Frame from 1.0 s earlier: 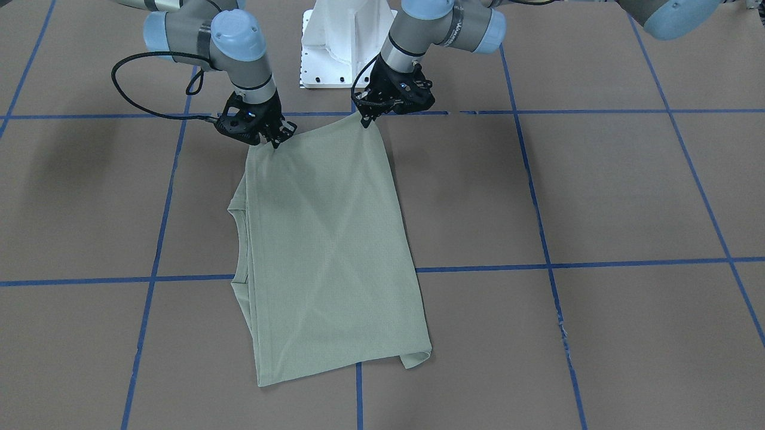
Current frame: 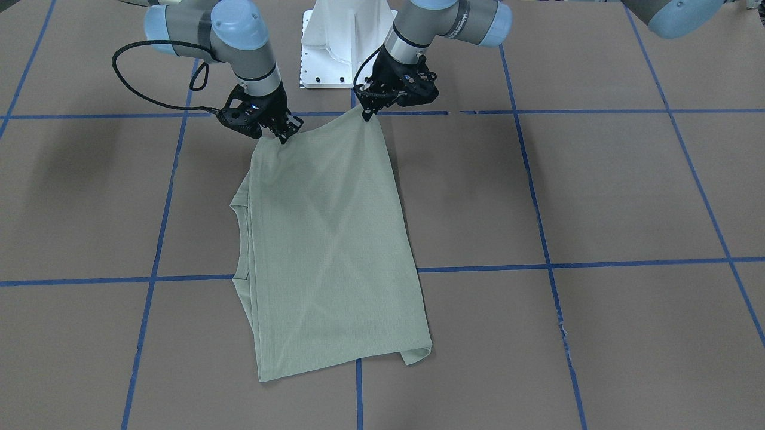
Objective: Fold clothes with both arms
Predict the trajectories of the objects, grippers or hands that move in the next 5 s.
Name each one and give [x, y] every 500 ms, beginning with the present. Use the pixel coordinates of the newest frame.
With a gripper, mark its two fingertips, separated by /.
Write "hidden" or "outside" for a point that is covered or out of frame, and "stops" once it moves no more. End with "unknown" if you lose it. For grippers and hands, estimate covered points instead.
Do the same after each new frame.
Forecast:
sage green shirt: [329, 253] [331, 238] [333, 222] [336, 222] [338, 239] [338, 244] stops
robot's left gripper: [368, 110]/[366, 111] [371, 82]/[369, 82] [376, 91]/[374, 91] [388, 136]/[386, 136] [388, 176]/[386, 177] [392, 213]/[390, 213] [415, 268]/[405, 272] [463, 283]/[421, 299] [542, 259]/[497, 265] [717, 252]/[660, 248] outside
robot's right gripper: [286, 133]/[284, 133] [286, 88]/[284, 88] [287, 107]/[286, 107] [289, 159]/[287, 158] [292, 213]/[290, 212] [289, 240]/[287, 239] [296, 267]/[287, 262] [297, 297]/[263, 275] [264, 291]/[221, 277] [68, 287]/[5, 291] outside

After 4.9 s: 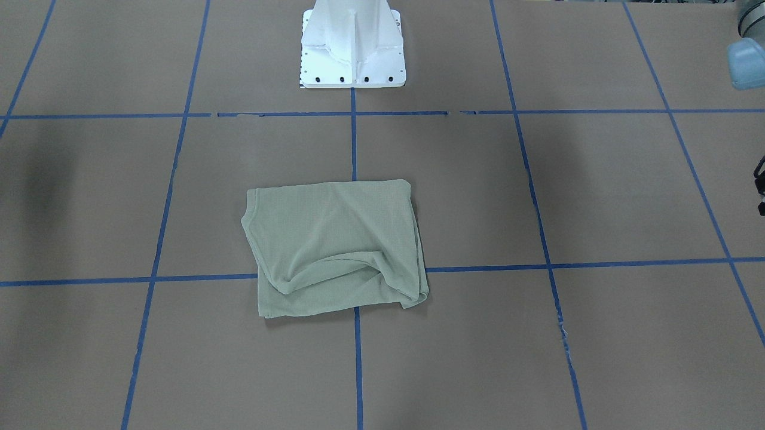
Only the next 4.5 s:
robot's left gripper: outside/[762, 216] outside outside outside outside stops

